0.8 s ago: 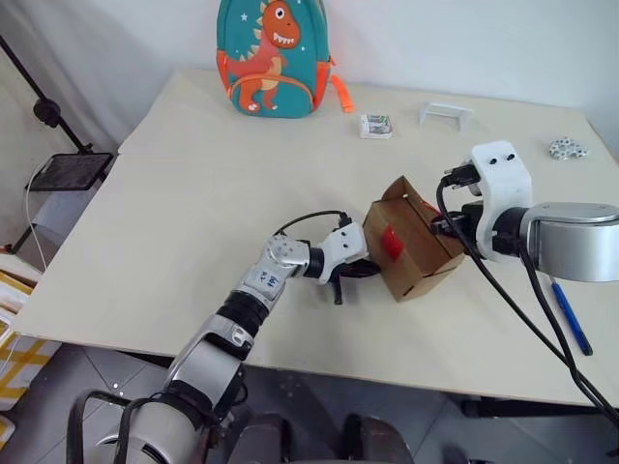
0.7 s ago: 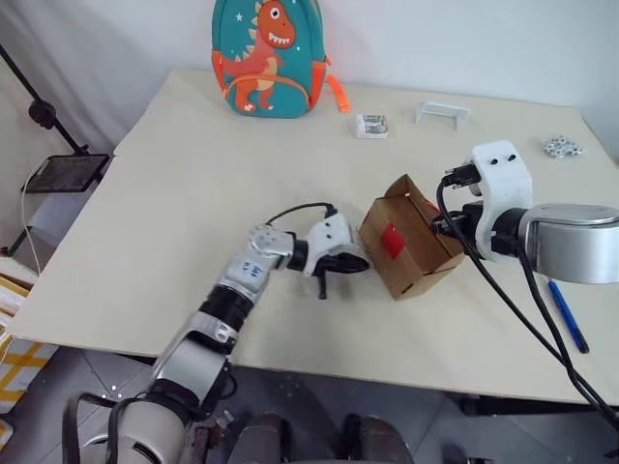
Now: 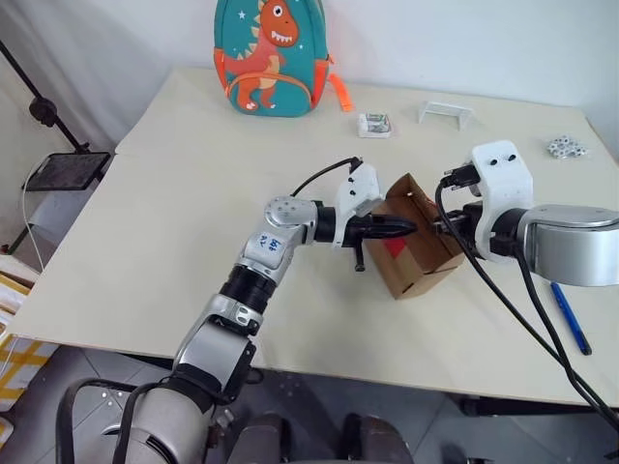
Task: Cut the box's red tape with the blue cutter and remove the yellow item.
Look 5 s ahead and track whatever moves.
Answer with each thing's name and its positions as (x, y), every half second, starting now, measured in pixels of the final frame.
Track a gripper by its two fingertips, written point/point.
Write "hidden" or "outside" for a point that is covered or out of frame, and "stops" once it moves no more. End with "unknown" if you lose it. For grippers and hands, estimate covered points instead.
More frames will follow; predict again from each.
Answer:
brown cardboard box with red tape: (411, 239) (416, 241) (431, 241) (445, 240) (438, 236) (446, 239) (452, 244) (433, 246) (426, 245) (422, 238) (412, 233)
yellow plush toy: hidden hidden hidden hidden hidden hidden hidden (385, 259) (385, 259) (376, 260) (368, 257)
left gripper: (417, 225)/(417, 229) (421, 231)/(421, 235) (416, 233)/(416, 237) (409, 234)/(409, 237) (426, 235)/(426, 238) (429, 236)/(429, 240) (411, 237)/(411, 241) (364, 259)/(364, 263) (353, 265)/(353, 269) (341, 265)/(341, 269) (301, 254)/(301, 259)
right gripper: (431, 226)/(432, 221) (434, 230)/(435, 225) (457, 230)/(458, 225) (480, 228)/(482, 224) (472, 223)/(474, 219) (484, 228)/(486, 224) (497, 243)/(499, 239) (484, 242)/(487, 239) (477, 234)/(480, 231) (453, 233)/(485, 213) (484, 212)/(525, 188)

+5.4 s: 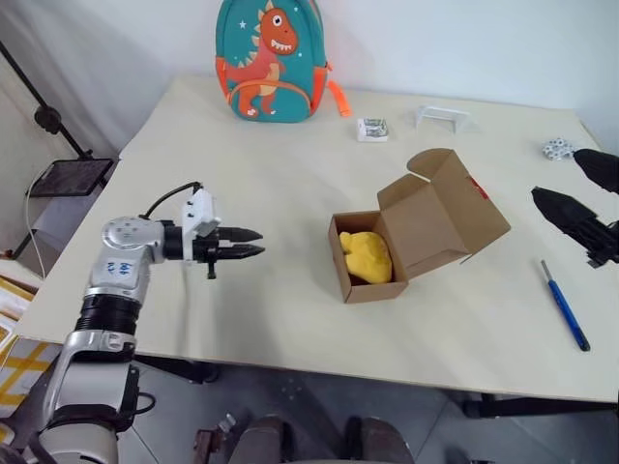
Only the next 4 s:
brown cardboard box with red tape: (414, 231) (420, 231) (417, 230) (404, 237) (397, 240) (399, 241) (395, 246) (389, 247) (389, 247)
yellow plush toy: (368, 257) (377, 259) (377, 259) (379, 260) (385, 254) (391, 232) (351, 210) (254, 223) (221, 247)
left gripper: (263, 236)/(265, 249) (278, 206)/(280, 250) (385, 212)/(383, 255) (392, 226)/(388, 262) (401, 233)/(398, 256) (409, 216)/(407, 227) (364, 187)/(364, 201) (257, 204)/(262, 214) (215, 227)/(225, 242)
right gripper: (532, 189)/(573, 154) (495, 312)/(517, 249) (500, 303)/(532, 238) (475, 298)/(507, 228) (462, 289)/(495, 220) (469, 277)/(505, 218) (468, 269)/(506, 214) (432, 292)/(458, 226) (417, 307)/(434, 240)

